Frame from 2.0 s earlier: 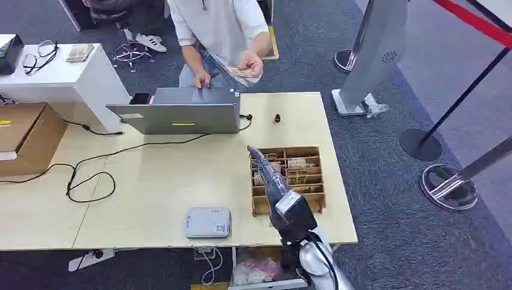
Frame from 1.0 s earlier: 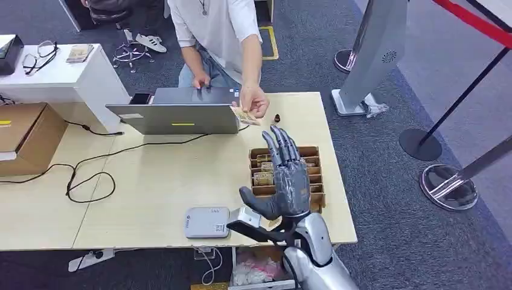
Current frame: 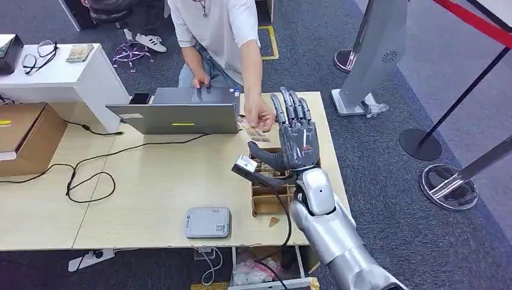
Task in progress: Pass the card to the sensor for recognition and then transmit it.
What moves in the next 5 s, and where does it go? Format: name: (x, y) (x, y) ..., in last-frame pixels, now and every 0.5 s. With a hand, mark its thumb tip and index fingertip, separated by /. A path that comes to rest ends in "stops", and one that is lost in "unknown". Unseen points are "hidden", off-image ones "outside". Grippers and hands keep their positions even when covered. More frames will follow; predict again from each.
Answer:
yellow printed card: (253, 130) (264, 135) (270, 135) (268, 140) (267, 145) (266, 150) (261, 156) (243, 177) (225, 198) (212, 207) (202, 215)
robot hand: (250, 143)/(273, 95) (267, 146)/(278, 97) (272, 142)/(278, 99) (272, 145)/(278, 113) (271, 148)/(279, 127) (271, 151)/(279, 139) (265, 158)/(274, 145) (249, 177)/(257, 163) (232, 197)/(241, 181) (219, 207)/(228, 190) (209, 215)/(217, 198)
human hand on the left: (209, 82)/(206, 87) (208, 81)/(206, 86) (208, 81)/(206, 86) (207, 80)/(205, 85) (207, 79)/(204, 85) (206, 68)/(203, 72) (202, 26)/(200, 18) (199, 14)/(195, 10) (195, 3)/(189, 2) (196, 14)/(194, 11) (203, 35)/(206, 32)
human hand on the right: (252, 125)/(258, 128) (262, 131)/(268, 131) (266, 131)/(273, 131) (272, 112)/(279, 115) (278, 94)/(285, 99) (282, 85)/(289, 91) (279, 108)/(286, 111) stops

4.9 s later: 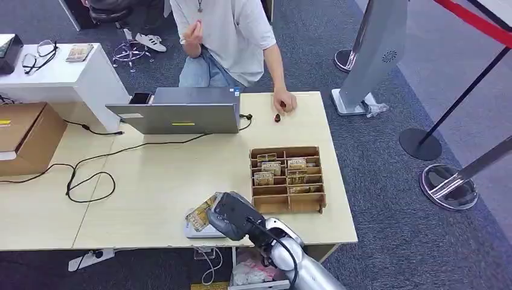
yellow printed card: (203, 213) (198, 225) (202, 223) (206, 222) (208, 219) (205, 215) (207, 212) (209, 210) (206, 212) (203, 203) (200, 191)
robot hand: (210, 212)/(218, 195) (205, 224)/(212, 206) (206, 222)/(212, 200) (210, 221)/(215, 202) (207, 219)/(210, 203) (203, 217)/(204, 202) (205, 214)/(208, 200) (206, 212)/(212, 197) (204, 214)/(211, 198) (204, 205)/(209, 188) (203, 193)/(207, 175)
human hand on the left: (197, 27)/(199, 22) (230, 67)/(235, 71) (227, 77)/(233, 81) (227, 77)/(232, 81) stops

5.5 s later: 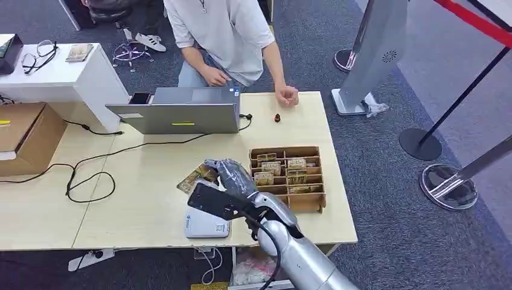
yellow printed card: (197, 179) (218, 125) (236, 104) (243, 88) (257, 53) (283, 96) (278, 100) (275, 103) (294, 103) stops
robot hand: (203, 181)/(206, 163) (223, 130)/(230, 112) (236, 112)/(239, 96) (234, 107)/(235, 86) (218, 127)/(230, 74) (236, 124)/(253, 84) (266, 158)/(285, 112) (294, 199)/(314, 153) (287, 213)/(303, 164) (290, 205)/(298, 157) (293, 197)/(293, 151)
human hand on the left: (225, 75)/(229, 80) (220, 70)/(224, 74) (216, 69)/(219, 73) stops
human hand on the right: (282, 101)/(289, 104) (255, 66)/(245, 92) (241, 90)/(241, 100) (239, 85)/(228, 93) (263, 51)/(250, 65) (284, 91)/(287, 98) (278, 93)/(282, 102) (277, 99)/(276, 107) (290, 99)/(291, 107) stops

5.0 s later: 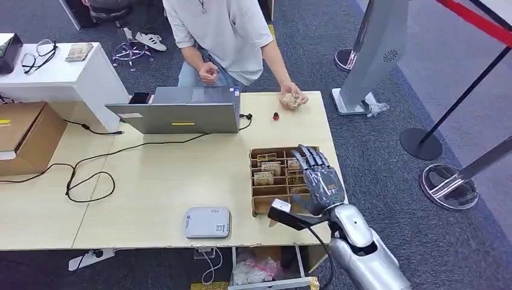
robot hand: (293, 197)/(293, 151) (293, 194)/(293, 150) (293, 190)/(293, 150) (292, 188)/(292, 156) (292, 186)/(291, 161) (292, 183)/(289, 166) (290, 179)/(287, 166) (289, 184)/(286, 157) (287, 189)/(284, 149) (296, 200)/(294, 156) (304, 206)/(303, 161)
human hand on the right: (287, 97)/(290, 107) (287, 97)/(290, 107) (287, 97)/(290, 107) (288, 97)/(289, 107) (288, 96)/(289, 107) (288, 96)/(289, 107) (288, 96)/(289, 107) (287, 97)/(289, 107) (277, 106)/(282, 114) (264, 131)/(276, 138) (257, 137)/(270, 146)

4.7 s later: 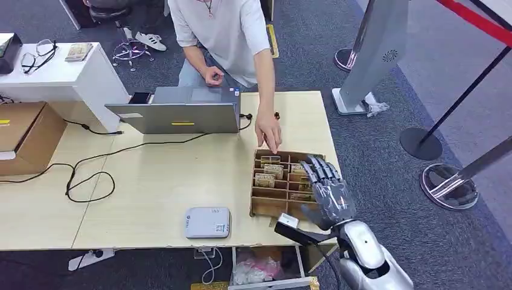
robot hand: (302, 207)/(302, 163) (305, 206)/(305, 160) (307, 204)/(306, 158) (306, 201)/(305, 156) (303, 191)/(301, 170) (302, 189)/(299, 171) (301, 188)/(298, 168) (301, 185)/(298, 166) (303, 178)/(302, 166) stops
human hand on the right: (260, 144)/(274, 152) (255, 133)/(267, 142) (261, 120)/(271, 128) (285, 105)/(293, 108) (290, 102)/(298, 105) stops

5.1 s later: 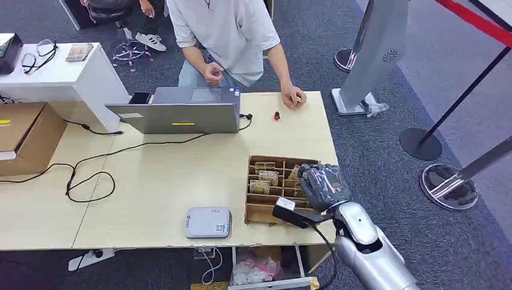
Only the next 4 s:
robot hand: (302, 181)/(299, 169) (299, 195)/(298, 156) (301, 205)/(300, 160) (303, 203)/(298, 165) (304, 197)/(299, 169) (306, 197)/(303, 174) (306, 198)/(303, 176) (307, 198)/(304, 181) (306, 195)/(305, 184)

